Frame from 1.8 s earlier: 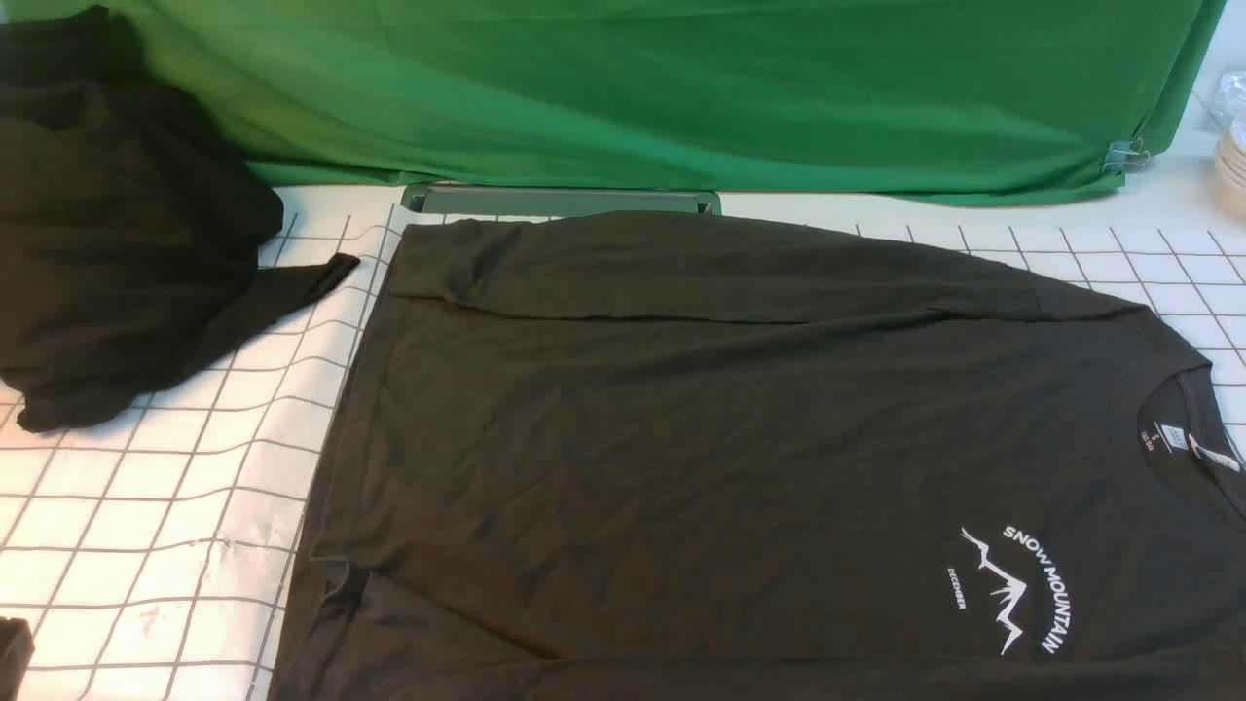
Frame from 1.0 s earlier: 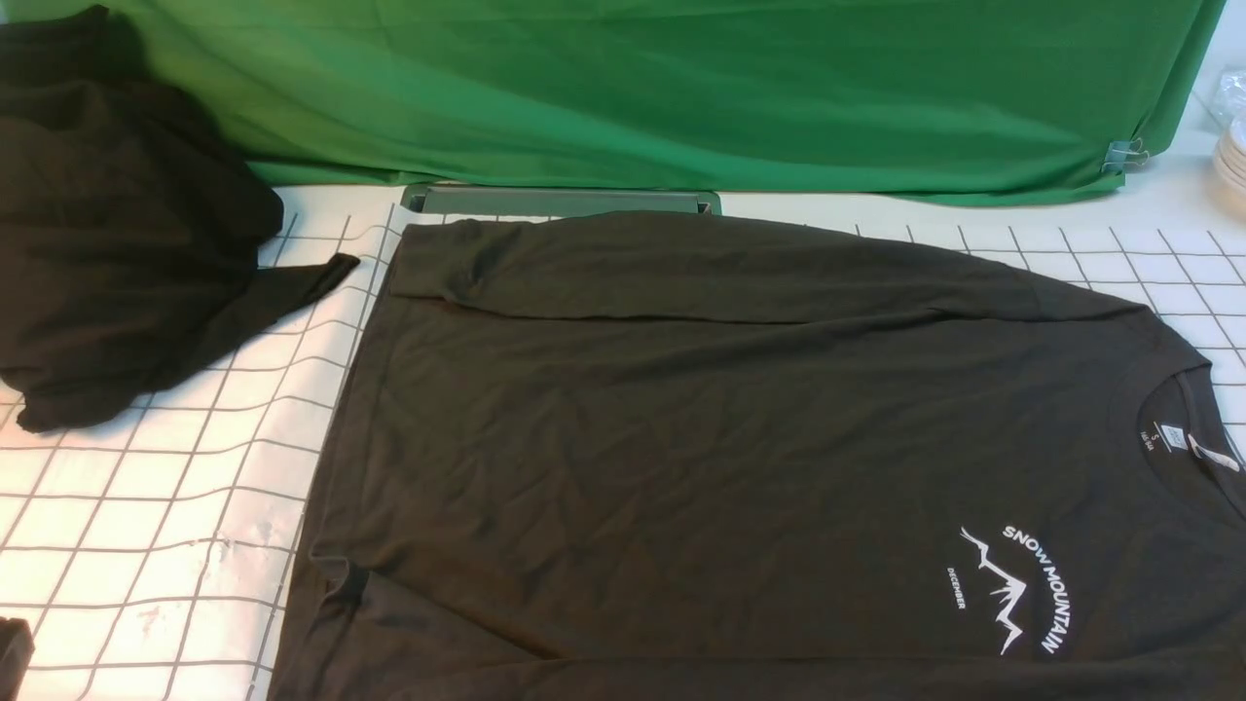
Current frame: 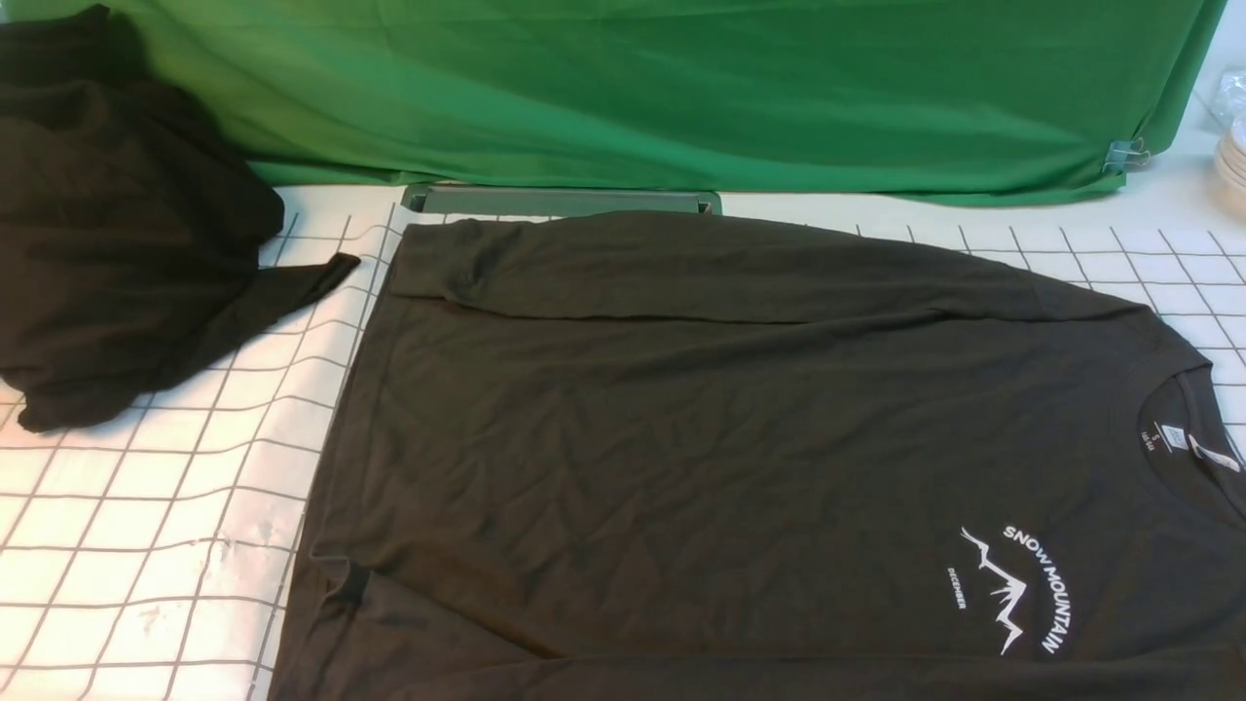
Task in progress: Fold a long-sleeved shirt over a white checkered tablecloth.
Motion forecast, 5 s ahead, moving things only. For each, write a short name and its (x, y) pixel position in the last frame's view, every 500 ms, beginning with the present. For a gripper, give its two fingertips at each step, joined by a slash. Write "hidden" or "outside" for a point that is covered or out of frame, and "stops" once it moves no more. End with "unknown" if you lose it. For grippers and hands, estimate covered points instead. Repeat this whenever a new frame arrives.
robot's left gripper: outside (225, 626)/(225, 626) outside outside outside outside (362, 554)/(365, 555) (381, 340)/(384, 341) (388, 366)/(400, 372) (359, 237)/(430, 239) (399, 259)/(451, 259)
robot's right gripper: outside outside (1132, 537)/(1134, 536) (1084, 524)/(1085, 523) (1083, 522)/(1085, 521) (1081, 511)/(1082, 510) (1078, 508)/(1080, 507) (1076, 491)/(1077, 490) stops

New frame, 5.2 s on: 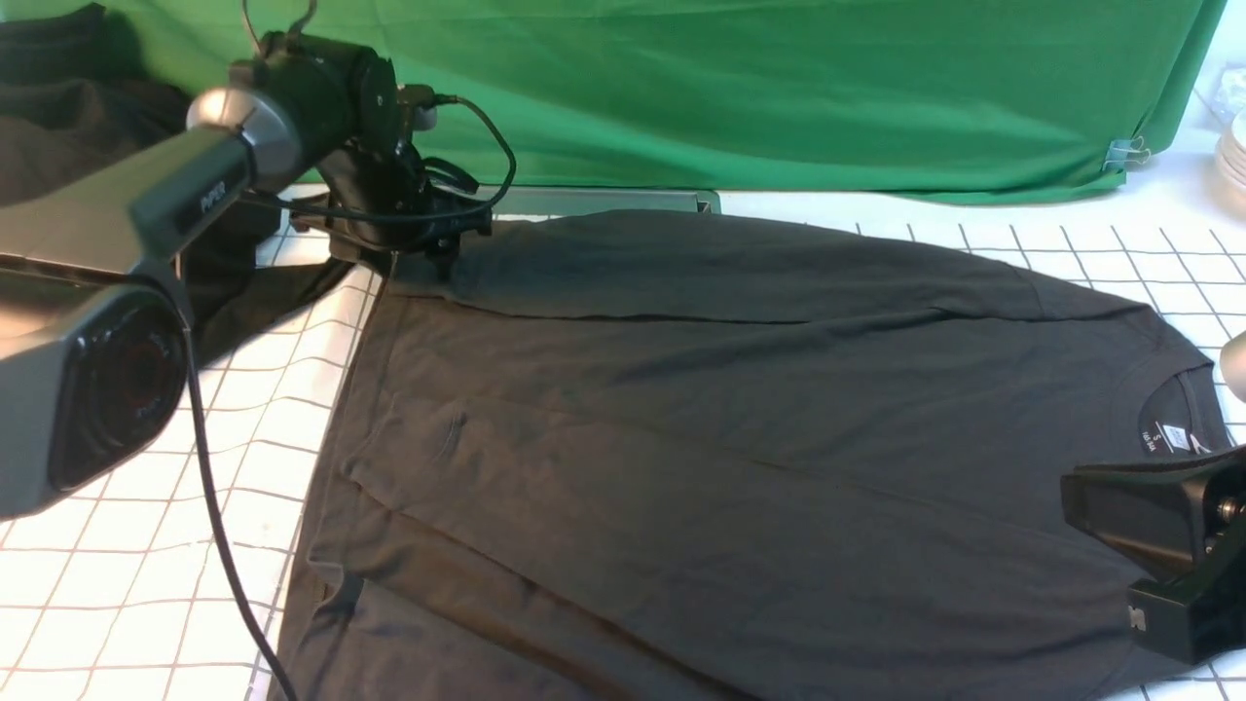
robot's left gripper: (394, 263)/(446, 264) (419, 269)/(438, 269) (418, 219)/(423, 219) (342, 325)/(348, 325) (350, 412)/(361, 412) (288, 444)/(357, 449) (319, 618)/(320, 618) (302, 599)/(363, 616) (326, 639)/(343, 644) (289, 618)/(290, 618) (312, 588)/(384, 617)
robot's right gripper: (1074, 495)/(1078, 494) (1075, 500)/(1079, 498) (1092, 514)/(1096, 512) (1211, 442)/(1216, 440) (1206, 435)/(1212, 433) (1241, 335)/(1244, 334) (1077, 455)/(1077, 455) (960, 458)/(960, 458) (959, 459)/(960, 458) (963, 471)/(965, 470) (963, 471)/(965, 470)

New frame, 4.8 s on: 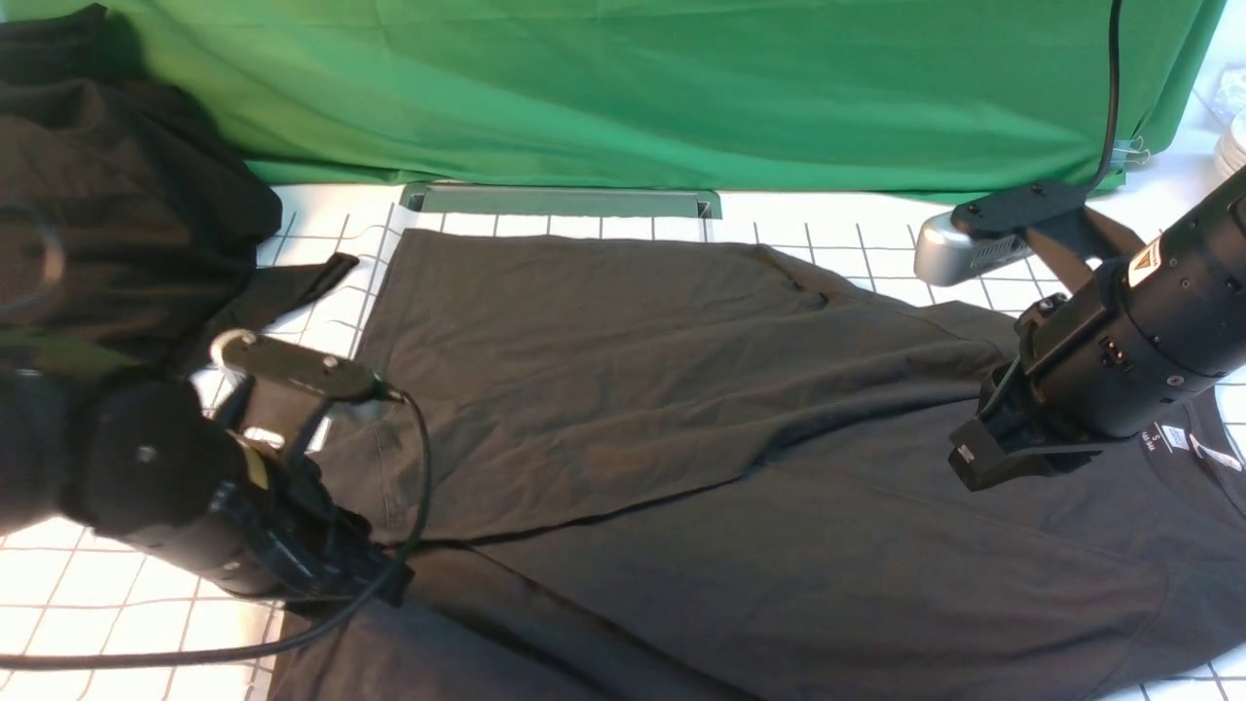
dark long-sleeved shirt: (753, 493) (751, 494) (743, 499) (731, 506) (726, 508) (726, 508) (726, 508) (726, 508) (730, 512) (737, 509) (754, 468)
robot's left gripper: (318, 568)/(357, 583) (335, 578)/(393, 602) (325, 661)/(329, 663) (293, 661)/(301, 664) outside outside outside outside outside outside (302, 402)/(306, 403)
robot's right gripper: (963, 471)/(965, 470) (963, 471)/(965, 470) (963, 473)/(966, 472) (963, 473)/(966, 471) (974, 498)/(977, 496) (972, 493)/(975, 491) (962, 604)/(964, 601) outside outside outside (947, 448)/(951, 443)

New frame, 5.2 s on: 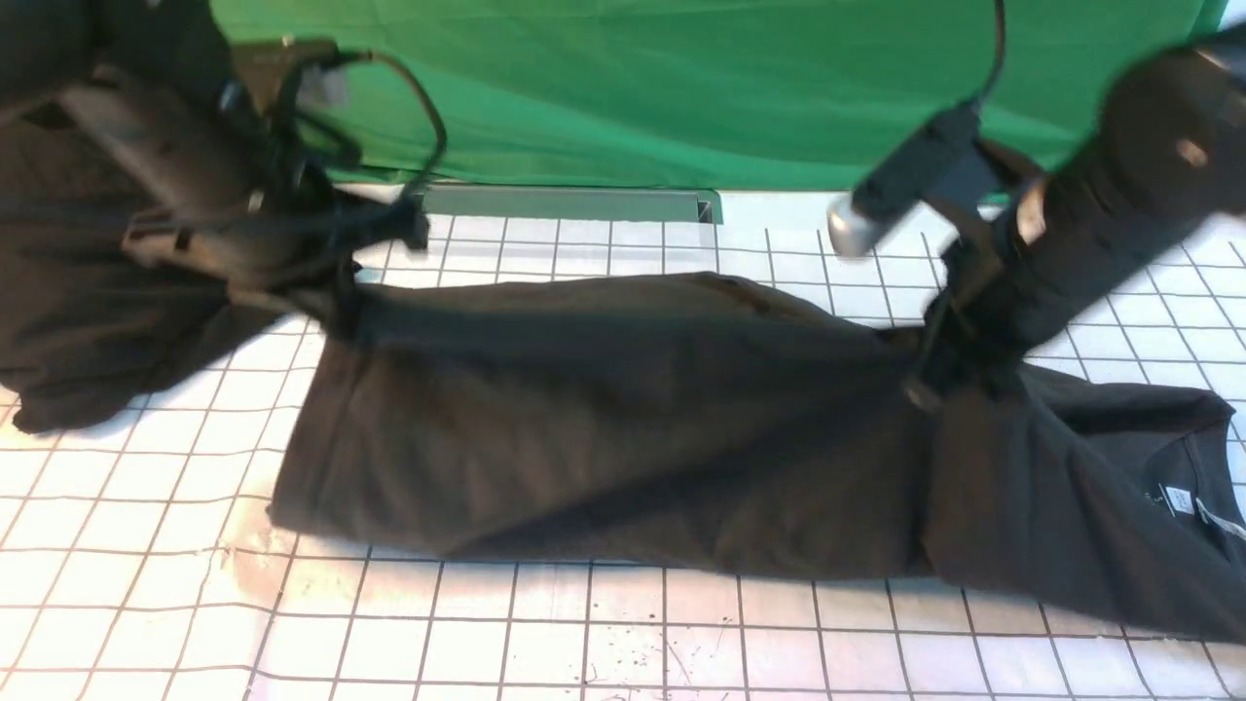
dark long-sleeved shirt: (763, 442) (724, 389) (726, 393) (727, 396) (728, 399) (736, 395) stops
robot's left gripper: (338, 309)/(342, 309) (358, 237)/(361, 236) (343, 246)/(371, 240) (372, 136)/(383, 135) (511, 398)/(511, 398) (478, 438)/(479, 438) (479, 437)/(480, 437) (476, 436)/(476, 436) (470, 385)/(470, 386) (466, 428)/(466, 428) (468, 430)/(468, 430)
robot's right gripper: (934, 361)/(938, 357) (836, 264)/(840, 261) (785, 260)/(820, 232) (972, 156)/(977, 152) (1163, 327)/(1201, 329) (1108, 403)/(1155, 405) (1172, 340)/(1174, 340) (1140, 335)/(1179, 331) outside (1210, 433)/outside outside

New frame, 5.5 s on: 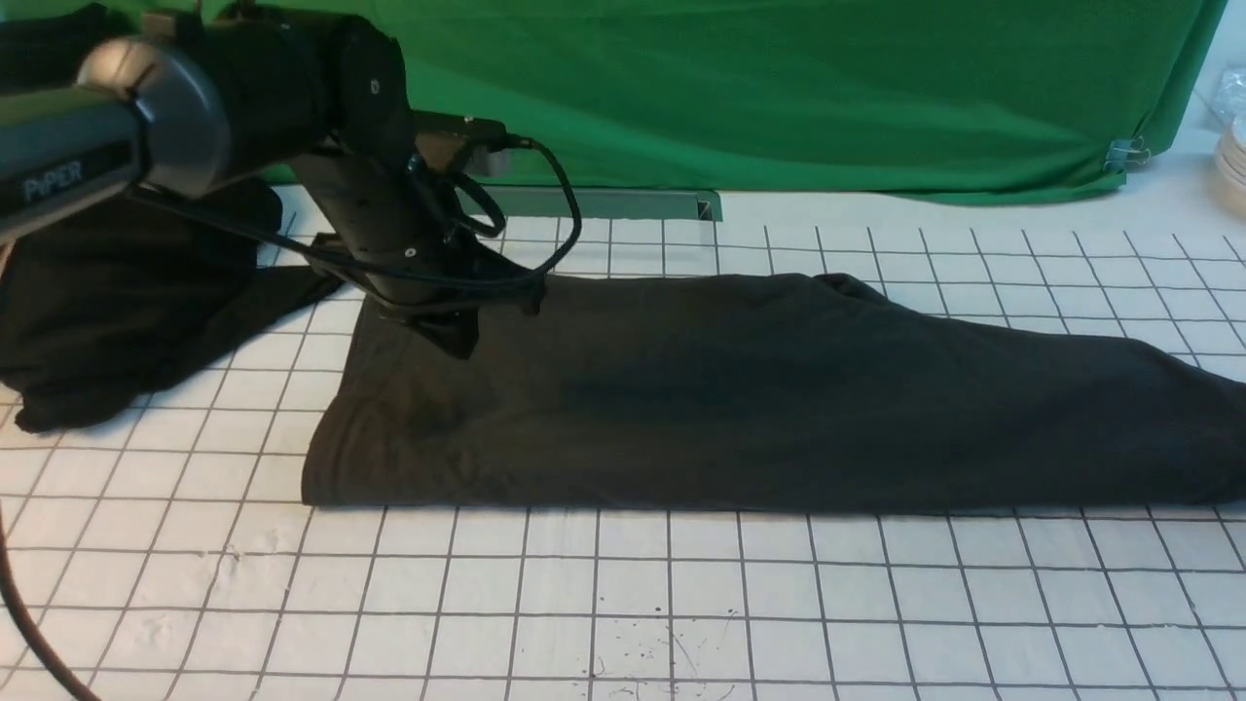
dark long-sleeved shirt: (740, 399) (740, 399) (739, 399) (737, 399) (733, 398) (721, 395) (708, 392) (683, 395) (670, 400) stops
robot's left gripper: (467, 342)/(468, 343) (446, 428)/(447, 428) (404, 412)/(405, 412) (390, 326)/(391, 327) (384, 338)/(385, 338) (379, 323)/(380, 323) (342, 308)/(343, 308) (249, 290)/(250, 290) (265, 287)/(266, 287) (421, 318)/(425, 318) (435, 388)/(505, 385)
robot's right gripper: outside (1192, 389)/(1194, 389) outside (1185, 432)/outside (1244, 445)/outside outside (909, 170)/(914, 169) (557, 277)/(562, 277) (455, 293)/(520, 288) (858, 201)/(859, 200) (890, 252)/(891, 252)

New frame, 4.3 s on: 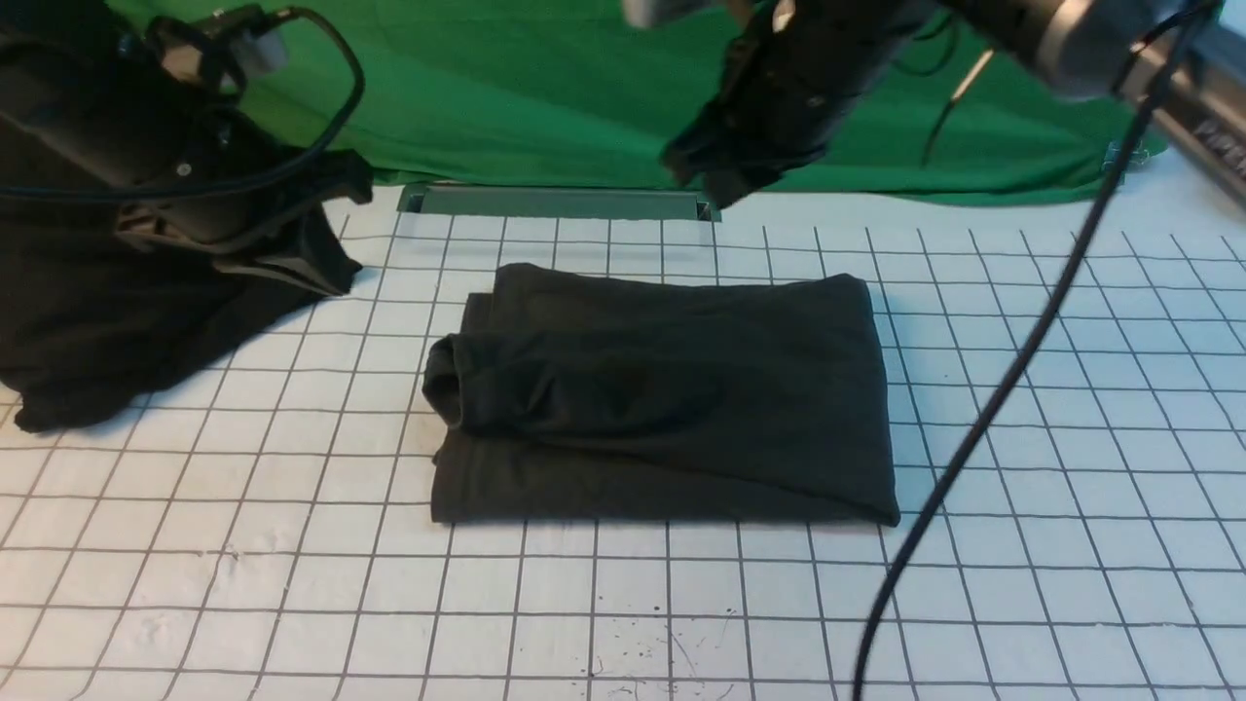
robot's left gripper: (347, 278)/(348, 277) (435, 378)/(484, 377) (465, 403)/(495, 403) (449, 385)/(454, 386) (453, 321)/(458, 323) (360, 308)/(416, 328) (529, 262)/(540, 263) (485, 380)/(485, 380) (525, 311)/(525, 311) (509, 430)/(510, 430) (446, 134)/(447, 134)
robot's right gripper: (726, 190)/(738, 185) (909, 263)/(909, 263) (884, 246)/(884, 246) (870, 257)/(870, 257) (825, 269)/(825, 269) (779, 275)/(779, 275) (817, 263)/(817, 263) (805, 403)/(805, 403) (815, 353)/(815, 353) (835, 451)/(835, 451) (988, 92)/(988, 92)

